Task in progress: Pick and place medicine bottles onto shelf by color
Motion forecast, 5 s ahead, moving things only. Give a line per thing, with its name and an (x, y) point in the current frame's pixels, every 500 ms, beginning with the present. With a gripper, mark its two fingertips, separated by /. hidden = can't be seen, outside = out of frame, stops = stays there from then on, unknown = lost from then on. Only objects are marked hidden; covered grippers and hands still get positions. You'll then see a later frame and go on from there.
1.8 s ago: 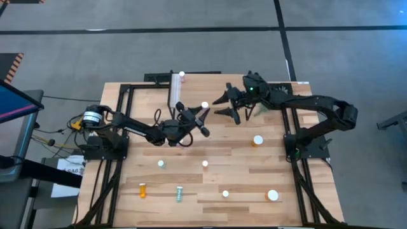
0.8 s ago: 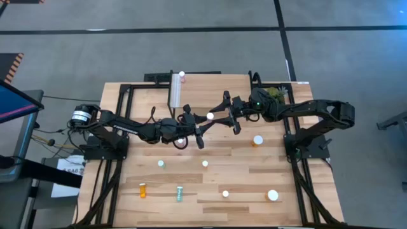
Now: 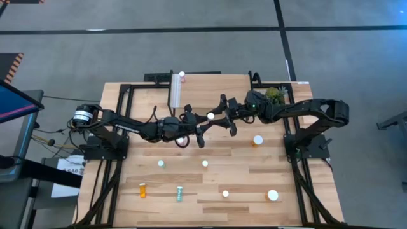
robot's left gripper: (213, 118)/(215, 122) (213, 118)/(215, 123) (207, 116)/(211, 123) (196, 114)/(199, 123) (204, 113)/(205, 122) (205, 111)/(206, 121) (206, 111)/(206, 121) (206, 111)/(206, 121) (205, 112)/(206, 121) (203, 117)/(203, 127) (205, 114)/(203, 129)

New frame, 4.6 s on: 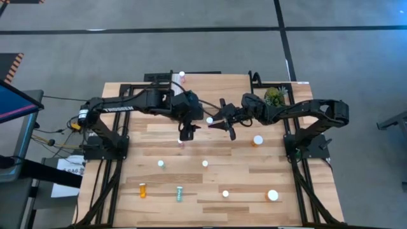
pink bottle with white cap: (210, 123) (210, 123) (208, 126) (207, 128) (207, 128) (206, 129) (206, 129) (206, 129) (206, 129) (206, 129) (202, 124)
robot's left gripper: (200, 116)/(200, 127) (207, 115)/(205, 129) (210, 117)/(207, 132) (207, 122)/(204, 136) (208, 120)/(205, 135) (207, 123)/(205, 133) (207, 124)/(205, 132) (206, 125)/(205, 130) (206, 125)/(205, 130) (205, 125)/(204, 130) (201, 123)/(200, 128)

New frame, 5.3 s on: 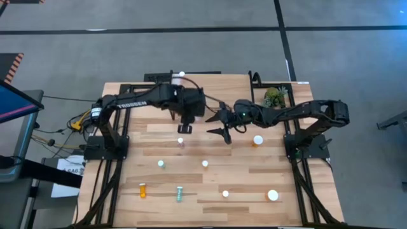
pink bottle with white cap: (197, 116) (190, 100) (182, 85) stops
robot's left gripper: (194, 113)/(193, 117) (181, 84)/(182, 88) stops

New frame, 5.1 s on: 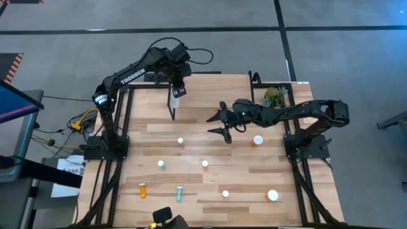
robot's left gripper: (180, 84)/(181, 88) (180, 83)/(182, 89) (179, 81)/(181, 89) (176, 75)/(179, 84) (180, 94)/(180, 104) (178, 130)/(177, 141) (180, 145)/(178, 156) (177, 143)/(178, 153) (178, 134)/(178, 143) (180, 134)/(180, 143) (182, 135)/(181, 144)
robot's right gripper: (207, 131)/(207, 121) (207, 131)/(207, 121) (207, 131)/(207, 121) (207, 131)/(207, 121) (207, 131)/(207, 121) (209, 134)/(208, 124) (216, 135)/(214, 125) stops

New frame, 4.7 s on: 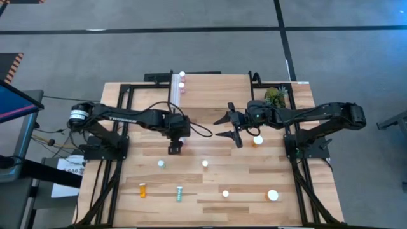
robot's right gripper: (215, 135)/(214, 124) (215, 135)/(214, 124) (215, 135)/(214, 124) (215, 135)/(214, 124) (215, 135)/(214, 124) (217, 135)/(215, 124) (224, 130)/(223, 119) stops

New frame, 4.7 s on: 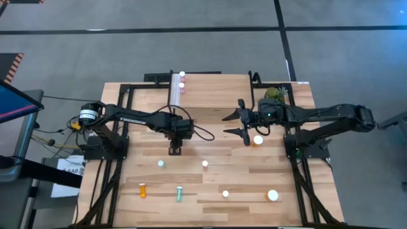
pink bottle with white cap: hidden hidden hidden hidden hidden hidden hidden hidden (180, 108) (181, 104) (182, 99)
robot's left gripper: (180, 137)/(180, 142) (181, 137)/(180, 142) (181, 136)/(180, 141) (181, 136)/(180, 141) (181, 137)/(180, 140) (182, 135)/(181, 139) (181, 123)/(180, 127) (180, 106)/(180, 111) (180, 97)/(180, 101) (180, 93)/(180, 97) (181, 93)/(181, 97)

